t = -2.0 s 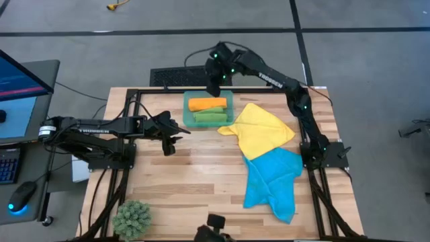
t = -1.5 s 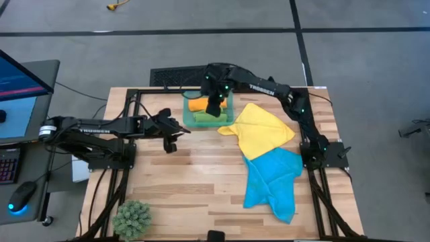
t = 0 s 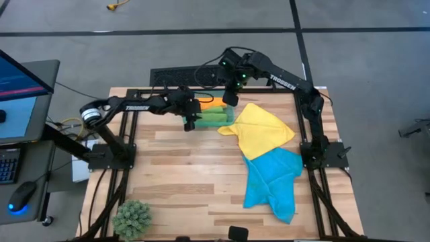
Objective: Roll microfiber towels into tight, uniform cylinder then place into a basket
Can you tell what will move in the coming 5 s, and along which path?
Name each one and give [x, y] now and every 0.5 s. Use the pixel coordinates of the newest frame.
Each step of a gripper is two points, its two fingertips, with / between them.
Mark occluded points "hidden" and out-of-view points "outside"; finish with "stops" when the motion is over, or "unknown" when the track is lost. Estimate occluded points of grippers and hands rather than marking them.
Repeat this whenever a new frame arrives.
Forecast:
robot's left gripper: [201, 113]/[201, 118] [199, 108]/[200, 112] [198, 108]/[199, 112] [197, 107]/[199, 113] [197, 103]/[198, 111] [195, 100]/[197, 108] [208, 135]/[207, 144] [207, 157]/[206, 166] [199, 165]/[198, 174] stops
robot's right gripper: [225, 93]/[225, 93] [225, 94]/[225, 93] [225, 94]/[225, 93] [230, 95]/[230, 95] [236, 98]/[236, 97] [249, 113]/[249, 113] [258, 141]/[258, 141] [248, 155]/[248, 155] [235, 147]/[239, 144] [238, 152]/[242, 148] [241, 151]/[242, 149]

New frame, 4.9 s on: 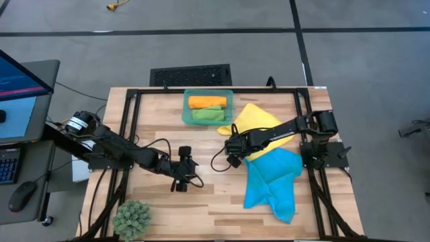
yellow microfiber towel: [259, 131] [257, 132] [253, 134] [248, 139] [244, 143] [244, 143] [244, 147] [240, 158] [236, 166] [233, 173] [228, 178]
robot's left gripper: [200, 166]/[199, 175] [201, 161]/[201, 171] [206, 155]/[206, 165] [209, 153]/[208, 162] [213, 153]/[211, 162] [214, 148]/[213, 157] [213, 154]/[213, 155] [208, 168]/[208, 168] [204, 184]/[204, 184] [201, 189]/[201, 189] [194, 195]/[194, 195]
robot's right gripper: [240, 151]/[242, 149] [243, 148]/[244, 148] [237, 156]/[237, 156] [233, 162]/[233, 162] [234, 165]/[234, 164] [235, 166]/[235, 166] [239, 171]/[239, 170] [240, 190]/[240, 189] [242, 209]/[243, 206] [245, 220]/[246, 212] [237, 224]/[238, 216]

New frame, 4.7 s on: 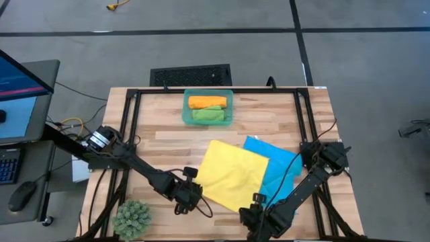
yellow microfiber towel: [231, 176] [227, 179] [224, 182] [224, 182] [224, 182] [224, 182] [224, 182] [224, 182] [223, 180] [217, 174] [210, 183]
robot's left gripper: [197, 190]/[197, 190] [191, 198]/[191, 198] [190, 201]/[190, 201] [191, 201]/[191, 201] [190, 201]/[190, 201] [190, 201]/[190, 201] [190, 201]/[190, 201] [192, 199]/[192, 199] [190, 198]/[190, 198] [184, 188]/[184, 188] [177, 183]/[177, 183]
robot's right gripper: [247, 221]/[248, 213] [237, 223]/[237, 215] [238, 225]/[238, 217] [240, 219]/[240, 215] [239, 217]/[240, 212] [240, 224]/[241, 218] [240, 221]/[241, 216] [240, 213]/[241, 212] [239, 205]/[239, 205] [241, 190]/[241, 190] [235, 190]/[235, 190]

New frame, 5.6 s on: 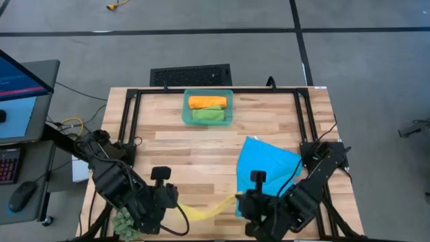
yellow microfiber towel: [204, 210] [204, 213] [209, 198] [208, 182] [208, 182] [208, 184] [208, 184] [208, 184] [208, 184] [208, 184] [206, 181]
robot's left gripper: [173, 202]/[173, 202] [166, 212]/[166, 212] [182, 178]/[182, 178] [174, 158]/[174, 158] [179, 171]/[179, 171] [183, 186]/[183, 186] [181, 190]/[181, 191] [181, 190]/[180, 198] [189, 184]/[188, 190] [207, 184]/[206, 190] [209, 183]/[208, 188]
robot's right gripper: [236, 196]/[236, 195] [236, 217]/[236, 217] [232, 177]/[232, 177] [233, 165]/[233, 165] [234, 179]/[234, 179] [234, 193]/[234, 192] [234, 198]/[234, 196] [237, 200]/[238, 192] [254, 194]/[255, 190] [266, 193]/[269, 189] [260, 185]/[262, 181]

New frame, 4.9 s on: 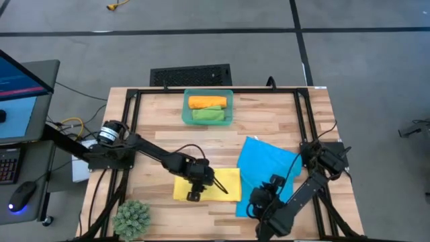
yellow microfiber towel: [208, 184] [199, 168] [200, 173] [200, 173] [204, 175] [205, 177] [206, 178] [208, 179] [209, 177] [208, 170] [208, 170]
robot's left gripper: [209, 184]/[208, 189] [200, 165]/[202, 170] [202, 169]/[205, 173] [191, 175]/[193, 180] [188, 188]/[189, 192] [201, 193]/[201, 198] [211, 168]/[211, 173] [210, 163]/[210, 168] [209, 166]/[209, 170] [198, 157]/[201, 160] [210, 164]/[212, 168]
robot's right gripper: [261, 186]/[263, 182] [256, 176]/[258, 172] [253, 172]/[255, 168] [252, 175]/[253, 170] stops

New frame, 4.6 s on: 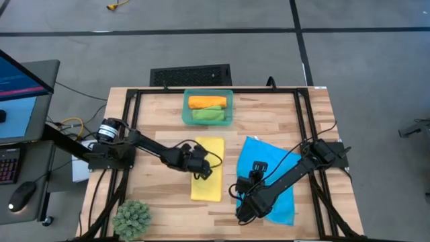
robot's left gripper: [201, 158]/[204, 162] [209, 164]/[212, 169] [207, 171]/[209, 176] [196, 177]/[197, 183] [187, 181]/[188, 187] [193, 190]/[193, 195] [194, 188]/[195, 196] [190, 198]/[190, 206] [195, 198]/[194, 206] [194, 197]/[193, 205] [194, 194]/[193, 202]
robot's right gripper: [250, 175]/[251, 171] [249, 176]/[250, 171] [240, 175]/[242, 170] [233, 176]/[234, 171] [225, 180]/[226, 175] [220, 188]/[219, 183] [214, 194]/[213, 189] [222, 210]/[221, 204] [219, 213]/[219, 207] [219, 210]/[216, 199] [218, 204]/[217, 194]

